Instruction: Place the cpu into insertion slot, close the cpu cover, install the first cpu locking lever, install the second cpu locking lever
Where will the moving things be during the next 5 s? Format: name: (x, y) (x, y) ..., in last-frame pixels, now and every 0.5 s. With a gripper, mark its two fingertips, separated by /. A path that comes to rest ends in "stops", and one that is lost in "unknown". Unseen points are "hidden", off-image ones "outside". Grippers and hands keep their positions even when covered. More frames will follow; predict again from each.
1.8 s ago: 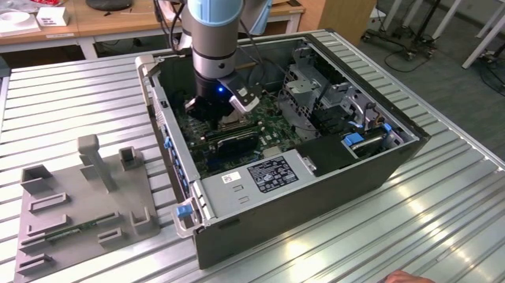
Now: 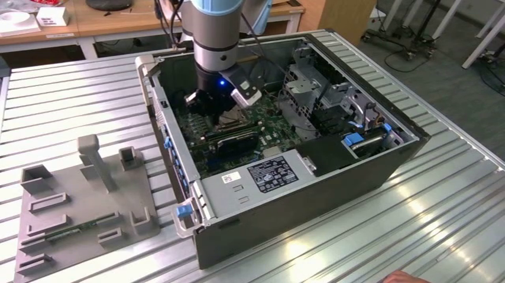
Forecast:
gripper: (217, 124)/(216, 124) (217, 122)/(216, 122) (217, 119)/(217, 119) (217, 117)/(217, 117) (218, 115)/(218, 115) (221, 114)/(221, 114) (224, 113)/(223, 113) (226, 113)/(226, 113) (228, 114)/(227, 114) stops

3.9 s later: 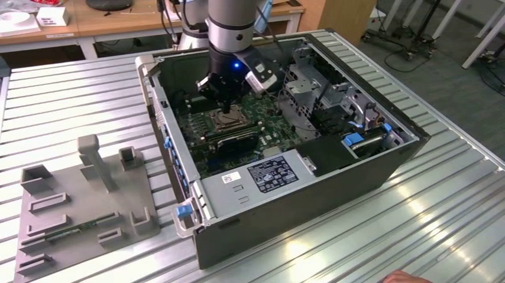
gripper: (227, 114)/(227, 114) (228, 115)/(228, 115) (228, 116)/(228, 116) (228, 116)/(228, 116) (228, 117)/(228, 117) (227, 119)/(227, 120) (225, 123)/(225, 123) (224, 126)/(223, 126) (223, 129)/(222, 129) stops

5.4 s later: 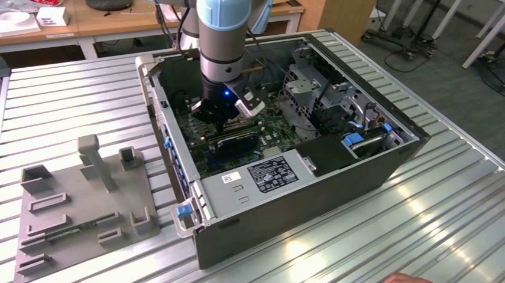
gripper: (221, 132)/(221, 132) (220, 131)/(220, 131) (220, 130)/(219, 130) (220, 130)/(219, 130) (220, 129)/(219, 129) (220, 126)/(219, 126) (220, 123)/(220, 123) (220, 119)/(220, 119) (220, 114)/(220, 114) stops

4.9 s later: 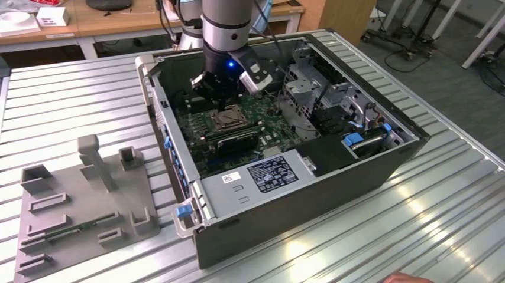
gripper: (222, 111)/(222, 112) (225, 111)/(225, 111) (227, 111)/(227, 111) (227, 113)/(227, 113) (228, 114)/(228, 115) (229, 116)/(229, 116) (230, 117)/(229, 117) (230, 120)/(229, 120) (228, 123)/(228, 123) (225, 126)/(225, 126) (224, 129)/(224, 129)

